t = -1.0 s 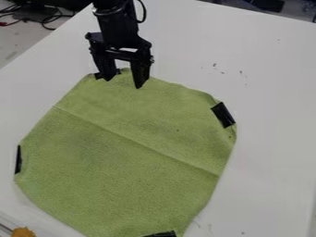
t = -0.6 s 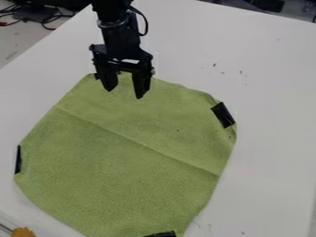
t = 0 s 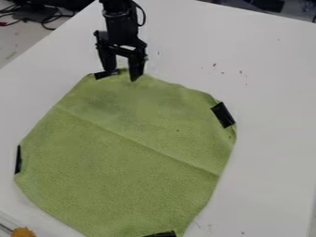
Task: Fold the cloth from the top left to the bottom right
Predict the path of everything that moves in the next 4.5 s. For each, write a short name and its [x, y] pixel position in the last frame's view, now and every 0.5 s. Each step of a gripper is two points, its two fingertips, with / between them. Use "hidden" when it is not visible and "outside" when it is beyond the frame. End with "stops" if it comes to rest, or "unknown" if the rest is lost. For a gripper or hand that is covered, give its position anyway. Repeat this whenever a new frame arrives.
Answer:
green cloth with black tape: [126, 154] [126, 153] [125, 145] [124, 142] [123, 139] [125, 140] [128, 142] [131, 148] [135, 157] [139, 165]
black robot gripper: [110, 74]/[133, 82] [97, 71]/[120, 79] [99, 62]/[119, 70] [104, 64]/[116, 69] [109, 66]/[113, 67] [118, 64]/[123, 65] [128, 62]/[133, 62] [137, 82]/[148, 85] [145, 117]/[167, 125] [151, 145]/[182, 157]

